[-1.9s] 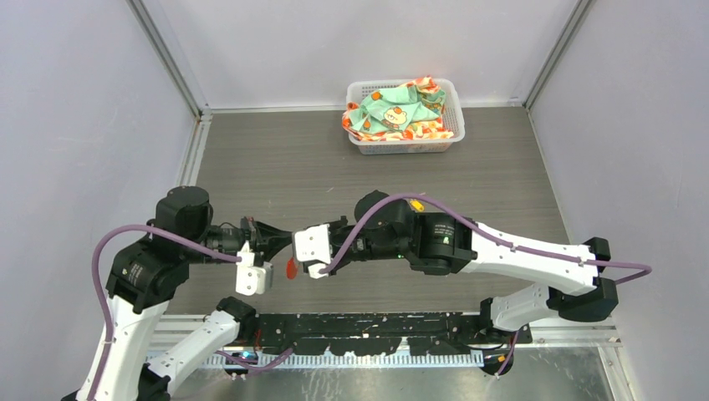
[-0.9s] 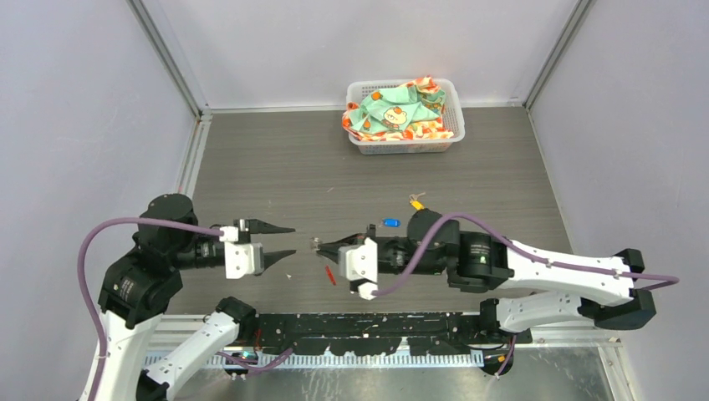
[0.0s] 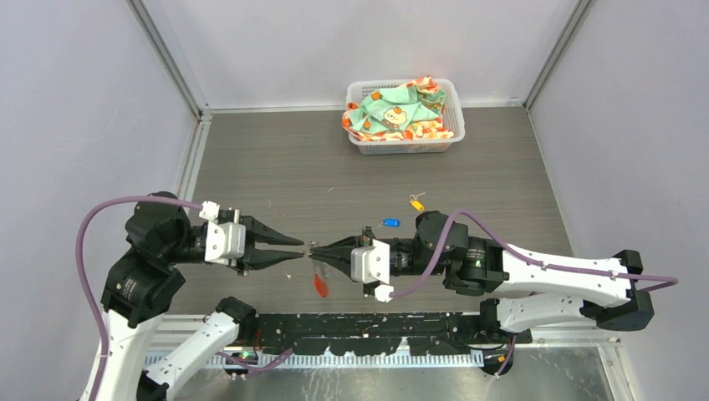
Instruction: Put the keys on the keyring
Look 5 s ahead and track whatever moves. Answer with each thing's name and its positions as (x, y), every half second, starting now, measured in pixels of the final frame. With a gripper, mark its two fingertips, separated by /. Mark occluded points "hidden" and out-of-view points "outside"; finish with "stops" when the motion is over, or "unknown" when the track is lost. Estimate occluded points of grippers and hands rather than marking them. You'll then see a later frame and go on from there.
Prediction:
metal keyring holder with red handle: (319, 274) (311, 272) (311, 276) (301, 274) (306, 273) (312, 273) (309, 278) (306, 277) (303, 275) (304, 283) (300, 285)
robot's left gripper: (305, 243)/(305, 251) (303, 246)/(303, 263) (303, 244)/(303, 256) (303, 251)/(303, 252) (300, 252)/(300, 252) (298, 253)/(298, 254) (296, 261)/(296, 261) (294, 264)/(294, 264) (296, 257)/(296, 258) (293, 267)/(293, 268) (294, 267)/(294, 268)
robot's right gripper: (309, 252)/(309, 252) (308, 252)/(308, 252) (304, 256)/(304, 256) (303, 256)/(303, 256) (308, 255)/(309, 241) (327, 241)/(330, 227) (329, 241)/(333, 225) (351, 194)/(363, 181) (388, 193)/(398, 190) (379, 195)/(387, 190) (379, 194)/(392, 188)

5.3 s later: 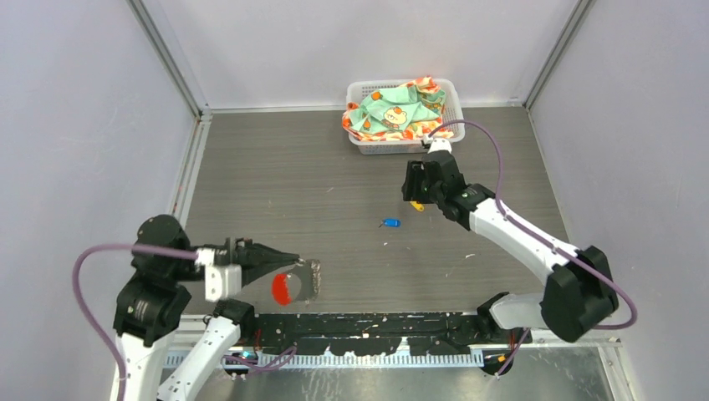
metal keyring holder with red handle: (297, 282) (314, 269) (307, 275) (302, 279) (306, 275) (310, 263) (311, 269) (311, 274) (308, 271) (307, 275) (306, 277)
key with yellow tag: (417, 203) (417, 203) (417, 203) (417, 203) (413, 203) (396, 210) (381, 239) (367, 268) stops
robot's right gripper: (403, 190)/(419, 189) (408, 200)/(420, 202) (410, 200)/(419, 203) (413, 198)/(419, 200) (416, 196)/(416, 196) (393, 199)/(393, 199) (366, 242)/(366, 242) (362, 257)/(362, 257) (360, 259)/(368, 249) (361, 258)/(371, 249) (359, 259)/(370, 257)

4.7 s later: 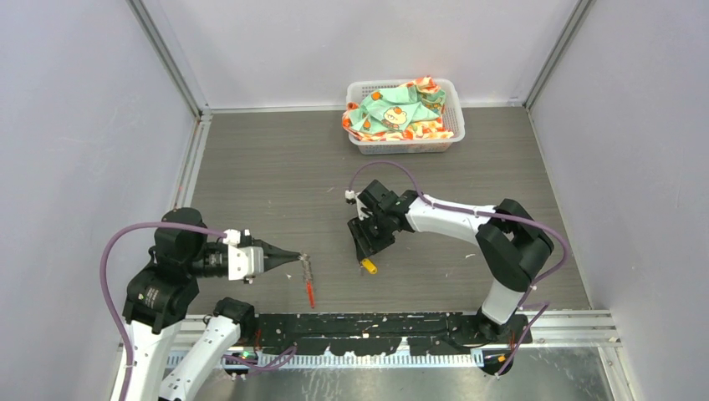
robot's right gripper: (360, 259)/(371, 253) (358, 258)/(368, 256) (361, 260)/(370, 259) (363, 258)/(365, 257) (366, 259)/(366, 259) (371, 247)/(371, 247) (360, 255)/(374, 249) (364, 250)/(375, 246) (365, 249)/(373, 247) (369, 249)/(371, 249) (374, 250)/(374, 250)

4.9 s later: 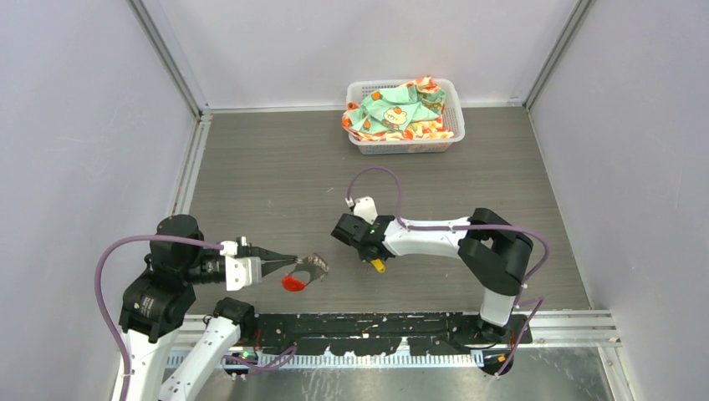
key with yellow tag: (377, 264) (363, 264) (353, 274) (351, 276) (351, 276) (351, 276) (351, 276) hidden hidden (351, 276) hidden
robot's right gripper: (373, 250)/(373, 250) (358, 248)/(358, 248) (349, 275)/(349, 275) (337, 272)/(347, 265) (349, 248)/(374, 230) (349, 251)/(370, 244) (345, 277)/(353, 274) (341, 278)/(350, 274) stops

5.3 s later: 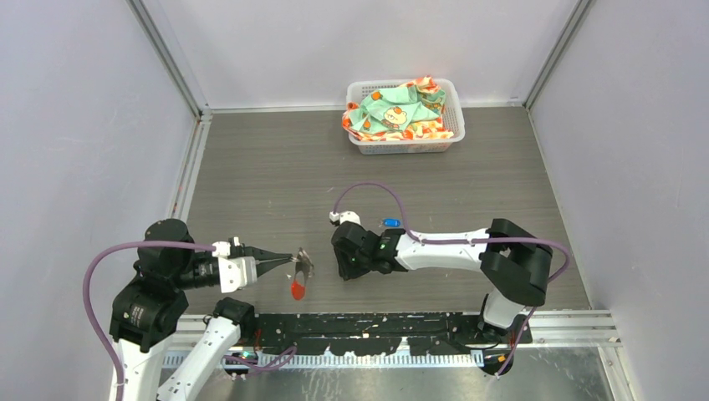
robot's right gripper: (342, 273)/(348, 271) (345, 276)/(350, 274) (347, 275)/(353, 273) (346, 272)/(349, 271) (349, 265)/(349, 265) (346, 260)/(346, 260) (341, 268)/(351, 263) (339, 265)/(348, 261) stops

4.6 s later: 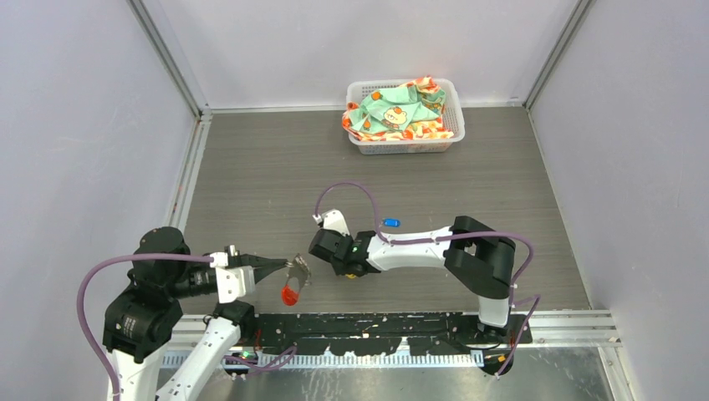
robot's right gripper: (343, 262)/(343, 262) (341, 260)/(341, 260) (341, 262)/(347, 257) (344, 297)/(349, 284) (342, 288)/(346, 275) (342, 290)/(346, 279) (346, 282)/(347, 280) (340, 282)/(349, 263) (356, 276)/(361, 261) (351, 286)/(354, 272) (351, 289)/(353, 279)

